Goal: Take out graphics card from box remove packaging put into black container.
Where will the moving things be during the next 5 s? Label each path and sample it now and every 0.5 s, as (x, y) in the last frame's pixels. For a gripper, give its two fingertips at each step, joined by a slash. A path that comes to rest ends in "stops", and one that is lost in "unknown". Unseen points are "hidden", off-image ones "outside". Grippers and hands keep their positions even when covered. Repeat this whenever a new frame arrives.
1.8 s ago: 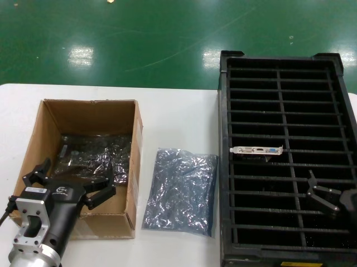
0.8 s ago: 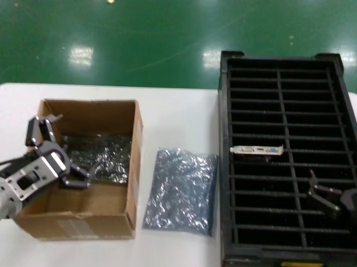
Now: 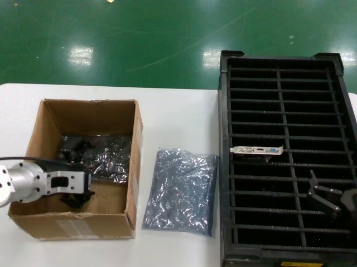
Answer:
graphics card: (93, 158) (93, 158) (94, 153) (94, 146) (90, 136) (84, 125) (81, 117) (97, 136) (103, 148) stops
translucent antistatic bag: (94, 159) (94, 159) (96, 153) (96, 146) (95, 135) (92, 122) (93, 114) (109, 135) (115, 147) stops
robot's left gripper: (92, 148)/(92, 191) (96, 151)/(95, 183) (92, 149)/(92, 164) (90, 144)/(90, 149) (89, 132)/(89, 135) (72, 107)/(72, 110) (69, 99)/(70, 102) (89, 121)/(90, 124) (95, 133)/(95, 136) stops
robot's right gripper: (313, 172)/outside (313, 172)/outside (313, 172)/outside (313, 172)/outside (313, 172)/outside (313, 172)/outside (313, 172)/outside (313, 172)/outside (317, 169)/outside (277, 152)/(336, 139) (203, 154)/(246, 126)

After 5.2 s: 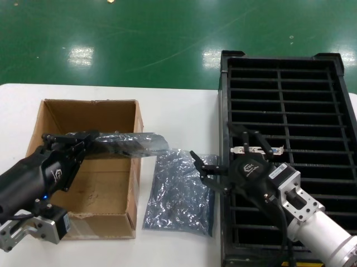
translucent antistatic bag: (116, 145) (116, 146) (116, 147) (115, 148) (115, 147) (115, 148) (115, 149) (116, 150) (116, 149) (110, 150) (106, 151)
robot's right gripper: (194, 155)/(228, 127) (174, 155)/(192, 135) (161, 151)/(165, 145) (158, 153)/(159, 150) (147, 156)/(149, 153) (147, 146)/(148, 143) (135, 161)/(136, 158) (134, 157)/(135, 153) (133, 153)/(139, 141) (122, 159)/(130, 146) (120, 152)/(124, 146)

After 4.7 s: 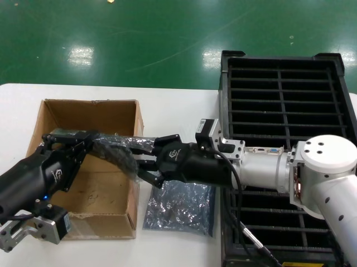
graphics card: (95, 146) (101, 148) (111, 152) (147, 159) (205, 160) (219, 157) (220, 173) (246, 167) (272, 161) (273, 163) (274, 168)
translucent antistatic bag: (108, 151) (105, 150) (101, 150) (103, 144) (112, 130) stops
robot's right gripper: (118, 159)/(126, 146) (123, 152)/(126, 147) (132, 158)/(135, 152) (179, 167)/(181, 160) (246, 165)/(249, 158) (254, 162)/(257, 155) (255, 175)/(257, 167) (283, 167)/(284, 160) (294, 155)/(295, 149) (296, 154)/(296, 147) (297, 164)/(296, 156)

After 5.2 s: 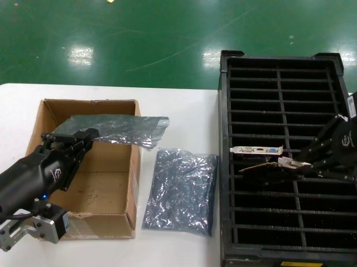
graphics card: (274, 172) (276, 175) (276, 175) (276, 172) (276, 170) (278, 171) (280, 175) (280, 174) (279, 178) (272, 181) (267, 180)
robot's right gripper: (297, 168)/(297, 161) (300, 169)/(299, 162) (301, 173)/(300, 165) (300, 165)/(299, 157) (301, 165)/(300, 158) (303, 166)/(302, 159) (304, 171)/(303, 164) (304, 166)/(303, 159) (300, 172)/(299, 165) (287, 178)/(285, 171) (281, 177)/(279, 170)

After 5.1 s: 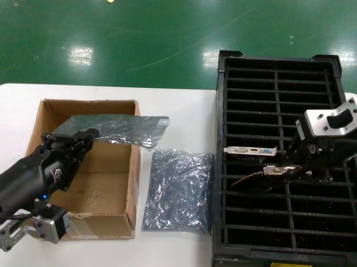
graphics card: (266, 179) (269, 178) (268, 180) (269, 179) (274, 179) (278, 179) (274, 177) (270, 184) (268, 185) (266, 187) (264, 187)
black slotted container: (285, 160) (288, 160) (287, 160) (288, 160) (290, 160) stops
robot's right gripper: (281, 175)/(280, 169) (286, 172)/(284, 165) (285, 176)/(283, 169) (289, 174)/(287, 167) (297, 172)/(295, 165) (291, 173)/(289, 166) (285, 174)/(283, 167) (281, 181)/(279, 174) (275, 187)/(273, 181) (270, 188)/(268, 181) (268, 193)/(264, 179)

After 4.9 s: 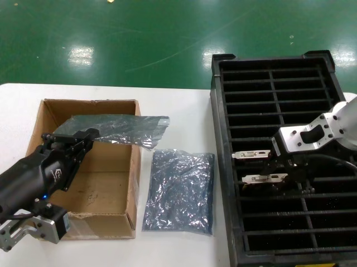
translucent antistatic bag: (112, 130) (112, 130) (112, 130) (127, 119) (136, 126) (154, 114) (181, 141) (184, 157) (181, 166) (180, 170) (180, 170)
robot's left gripper: (95, 133)/(95, 136) (95, 133)/(95, 136) (95, 133)/(95, 136) (109, 122)/(110, 125) (124, 130)/(127, 133) (145, 131)/(149, 132) (173, 142)/(176, 143) (169, 152)/(173, 154) (151, 144)/(163, 148) (77, 42)/(118, 68) (79, 49)/(133, 83)
robot's right gripper: (268, 191)/(264, 180) (276, 196)/(267, 166) (269, 159)/(274, 111) (276, 146)/(296, 88) (276, 147)/(297, 88) (276, 147)/(297, 88) (276, 147)/(297, 88) (276, 147)/(297, 88) (276, 147)/(297, 88) (276, 147)/(297, 88) (260, 144)/(289, 89)

